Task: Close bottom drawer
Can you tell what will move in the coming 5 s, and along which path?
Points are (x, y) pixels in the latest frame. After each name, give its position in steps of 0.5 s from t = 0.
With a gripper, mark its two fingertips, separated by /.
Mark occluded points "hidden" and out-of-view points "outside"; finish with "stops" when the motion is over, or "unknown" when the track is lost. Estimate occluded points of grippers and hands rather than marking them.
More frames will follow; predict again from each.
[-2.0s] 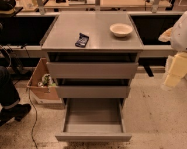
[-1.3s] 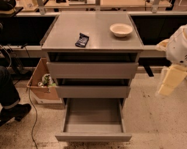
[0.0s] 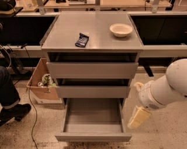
robot gripper with yellow fingers: (131, 127)/(135, 85) (125, 130)/(132, 89) (116, 133)/(124, 96) (108, 133)/(117, 101) (101, 136)/(109, 106) (99, 138)/(109, 109) (99, 139)/(109, 111) (97, 142)/(107, 116) (96, 146)/(106, 122) (94, 145)/(105, 123) (93, 141)/(102, 123)

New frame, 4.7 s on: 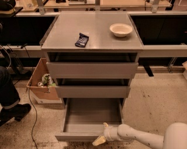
grey drawer: (93, 120) (93, 120) (93, 118) (93, 116) (93, 113) (93, 112) stops
robot gripper with yellow fingers: (94, 144)/(104, 123) (92, 140)/(101, 123) (92, 135)/(97, 123) (91, 130)/(95, 122) (90, 126)/(93, 118) (87, 123)/(94, 110) (86, 124)/(95, 107) (88, 126)/(95, 113) (92, 130)/(95, 124) (94, 133)/(95, 131) (94, 132)/(95, 131)

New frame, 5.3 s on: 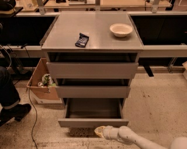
grey drawer: (93, 112) (93, 112) (93, 112) (93, 111) (93, 109) (93, 107) (93, 106) (93, 105) (93, 104) stops
robot gripper with yellow fingers: (95, 131)/(96, 129) (95, 130)/(96, 128) (95, 126)/(96, 125) (92, 123)/(93, 122) (89, 119)/(89, 118) (87, 116)/(88, 115) (84, 114)/(85, 113) (79, 112)/(80, 111) (75, 110)/(77, 108) (72, 107)/(73, 106) (70, 106)/(71, 105)

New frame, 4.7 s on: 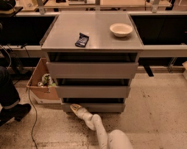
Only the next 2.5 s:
robot gripper with yellow fingers: (71, 106)/(72, 105) (70, 106)/(71, 105) (76, 108)/(77, 107) (85, 112)/(86, 111) (100, 113)/(101, 112) (107, 120)/(108, 118)

